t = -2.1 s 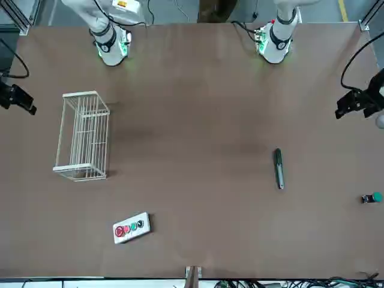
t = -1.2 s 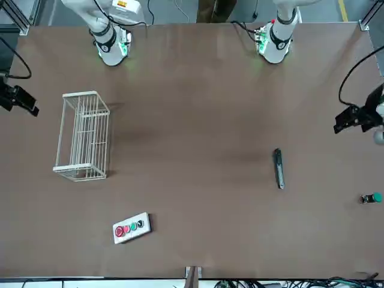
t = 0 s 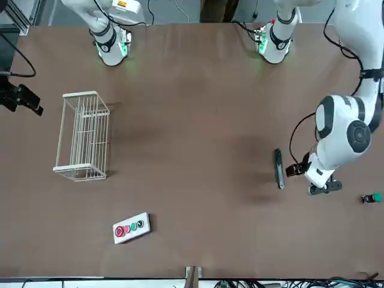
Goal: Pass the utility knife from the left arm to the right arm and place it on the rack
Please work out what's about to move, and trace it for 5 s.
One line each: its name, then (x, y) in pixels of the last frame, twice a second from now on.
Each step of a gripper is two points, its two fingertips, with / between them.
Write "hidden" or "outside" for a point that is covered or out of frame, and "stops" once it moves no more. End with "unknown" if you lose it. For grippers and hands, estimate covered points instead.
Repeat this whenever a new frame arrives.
green and silver utility knife: (279, 169) (279, 169) (279, 169) (279, 169) (280, 169) (287, 169) (280, 157) (247, 146) (214, 131) (198, 123) (191, 116)
left gripper: (41, 115)/(13, 111) (45, 115)/(17, 111) (47, 115)/(20, 112) (49, 115)/(21, 113) (49, 115)/(22, 113) (53, 115)/(25, 113) (63, 110)/(36, 112) (95, 92)/(69, 109) (114, 107)/(101, 105) (157, 106)/(146, 104) (178, 121)/(168, 120)
right gripper: (287, 176)/(297, 174) (279, 178)/(289, 176) (274, 178)/(284, 177) (274, 178)/(283, 178) (278, 179)/(284, 178) (286, 181)/(292, 179) (284, 173)/(291, 171) (257, 164)/(265, 164) (226, 147)/(234, 148) (211, 139)/(219, 139) (204, 131)/(210, 131)

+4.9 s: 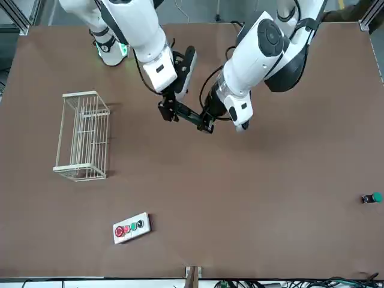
green and silver utility knife: (191, 116) (191, 116) (191, 115) (191, 115) (191, 115) (189, 114) (182, 115) (157, 121) (96, 140) (80, 139) (77, 139)
left gripper: (178, 121)/(167, 119) (181, 123)/(171, 122) (185, 125)/(175, 124) (185, 124)/(177, 124) (183, 122)/(179, 122) (181, 123)/(177, 122) (171, 122)/(166, 121) (147, 120)/(142, 120) (102, 123)/(99, 127) (87, 128)/(85, 134) (83, 129)/(82, 135)
right gripper: (204, 131)/(211, 131) (203, 130)/(210, 130) (203, 129)/(209, 129) (203, 129)/(209, 129) (204, 129)/(210, 129) (203, 129)/(210, 130) (205, 133)/(212, 135) (231, 142)/(242, 145) (283, 142)/(295, 146) (326, 117)/(332, 121) (332, 103)/(354, 103)

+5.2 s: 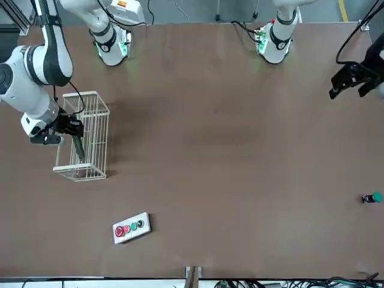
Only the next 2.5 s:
left gripper: (83, 129)/(82, 134) (86, 128)/(85, 134) (88, 125)/(86, 136) (80, 125)/(66, 130) (56, 113)/(32, 115) (36, 100)/(8, 100)
right gripper: (331, 98)/(361, 96) (329, 98)/(358, 97) (327, 99)/(356, 99) stops

